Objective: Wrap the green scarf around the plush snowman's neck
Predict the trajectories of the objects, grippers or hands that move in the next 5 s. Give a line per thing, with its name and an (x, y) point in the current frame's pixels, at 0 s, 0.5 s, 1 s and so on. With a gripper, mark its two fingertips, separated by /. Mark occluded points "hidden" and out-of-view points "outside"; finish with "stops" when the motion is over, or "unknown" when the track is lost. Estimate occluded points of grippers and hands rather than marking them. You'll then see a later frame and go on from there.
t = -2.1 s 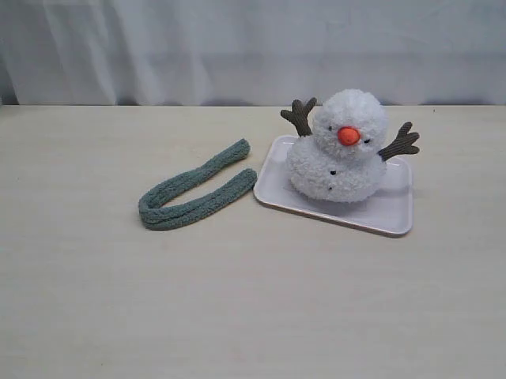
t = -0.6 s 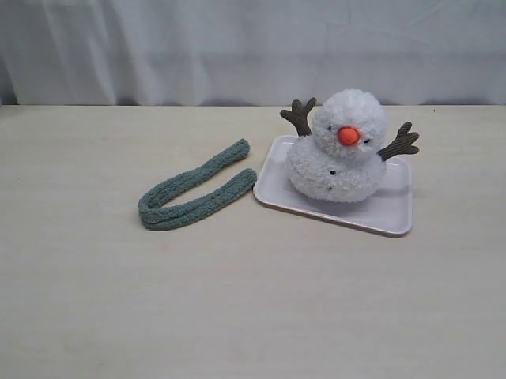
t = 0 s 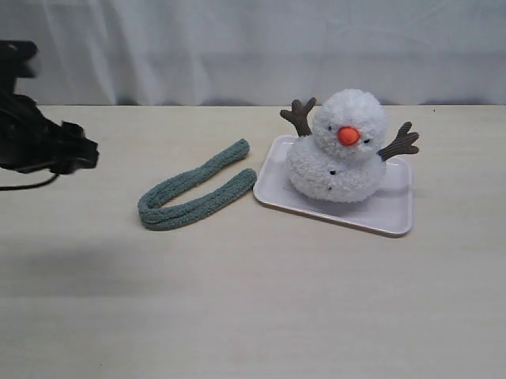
green scarf: (196, 189) (196, 189) (196, 189) (196, 187) (195, 173) (208, 158) (278, 151) (330, 147) (354, 134) (349, 122) (337, 113)
robot's left gripper: (56, 154)/(98, 160) (126, 190)/(164, 201) (143, 174)/(180, 187) (157, 182)/(187, 195) (174, 194)/(175, 195) (205, 121)/(205, 122) (302, 83)/(303, 84) (372, 67)/(372, 69) (385, 99)/(385, 100) (348, 52)/(348, 53) (362, 63)/(362, 64)

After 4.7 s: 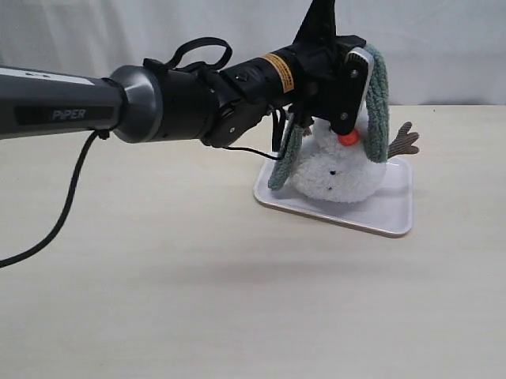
green scarf: (336, 111) (337, 115) (338, 118) (340, 125) (340, 128) (338, 133) (336, 137) stops
robot's left gripper: (359, 48)/(359, 49) (370, 49)/(370, 50) (369, 69)/(369, 70) (375, 57)/(380, 93) (388, 62)/(395, 99) (356, 80)/(371, 113) (360, 94)/(373, 129) (357, 97)/(364, 112) (312, 96)/(312, 96) (262, 65)/(262, 65) (168, 49)/(168, 49)

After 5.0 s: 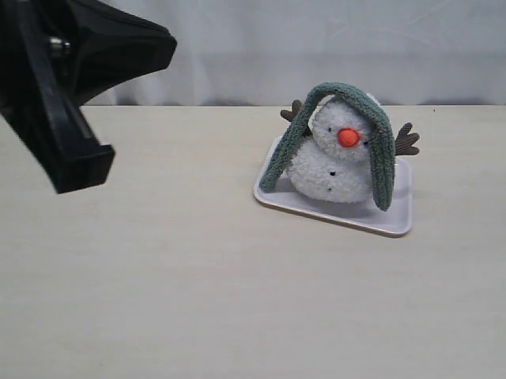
robot's left gripper: (168, 49)/(168, 49) (122, 43)/(122, 43) (80, 84)/(80, 84) outside outside outside outside stops

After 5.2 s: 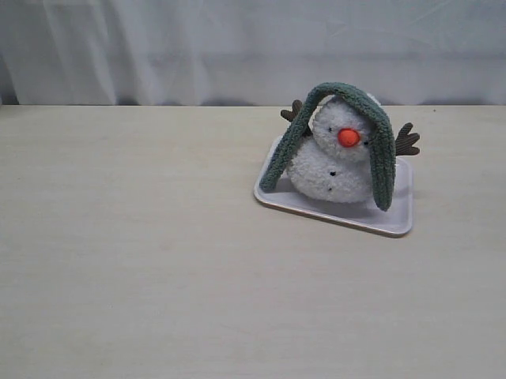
green scarf: (336, 137) (336, 137) (336, 137) (337, 139) (338, 139) (337, 121) (340, 135) (343, 142) (334, 147) (329, 148) (329, 148)
white plush snowman: (342, 150) (342, 150) (342, 150) (342, 150) (342, 150) (342, 150) (342, 150) (343, 151) (332, 155) stops
white rectangular tray: (336, 186) (336, 186) (336, 186) (336, 186) (336, 186) (336, 186) (336, 186) (336, 186) (330, 189) stops
robot's right gripper: outside (442, 127)/(501, 122) (382, 126)/(427, 116) (374, 127)/(402, 115) (376, 116)/(384, 112) (368, 69)/(371, 69) (385, 101)/(387, 101) (392, 125)/(395, 124) (369, 138)/(388, 134) (371, 148)/(397, 142) (390, 131)/(393, 130)

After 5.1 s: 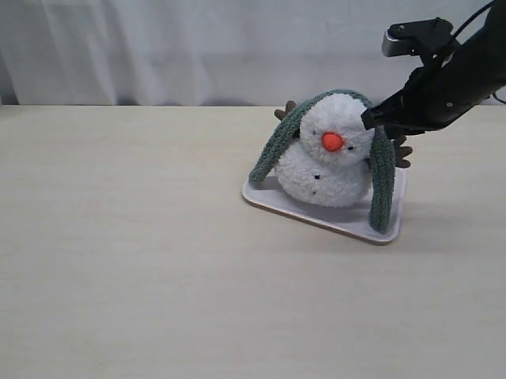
green scarf: (329, 148) (329, 149) (329, 150) (329, 150) (329, 150) (329, 157) (328, 157) (328, 156) (328, 159) (328, 162) (328, 166)
robot's right gripper: (388, 133)/(391, 133) (384, 145)/(386, 145) (381, 151)/(384, 151) (390, 71)/(393, 71) (357, 90)/(359, 90) (351, 115)/(354, 114) (355, 104)/(358, 104) (352, 70)/(354, 69) (288, 97)/(291, 96) (301, 118)/(304, 117) (298, 135)/(301, 134)

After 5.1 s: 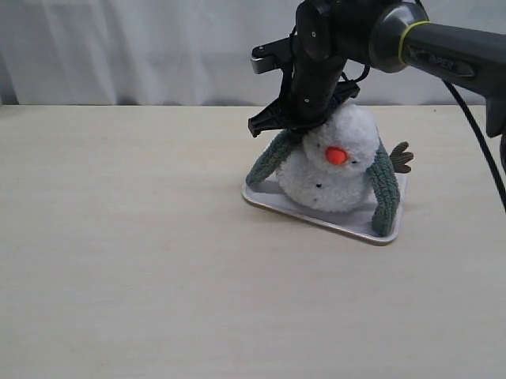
green scarf: (328, 167) (327, 158) (327, 158) (327, 158) (324, 155) (322, 152) (328, 160) (330, 162) stops
robot's right gripper: (293, 139)/(296, 138) (234, 148)/(253, 130) (265, 178)/(266, 143) (266, 182)/(261, 148) (272, 178)/(269, 161) (249, 157)/(249, 154) (267, 188)/(267, 186) (270, 197)/(270, 195) (278, 194)/(278, 191) (268, 212)/(276, 187) (253, 223)/(265, 198)

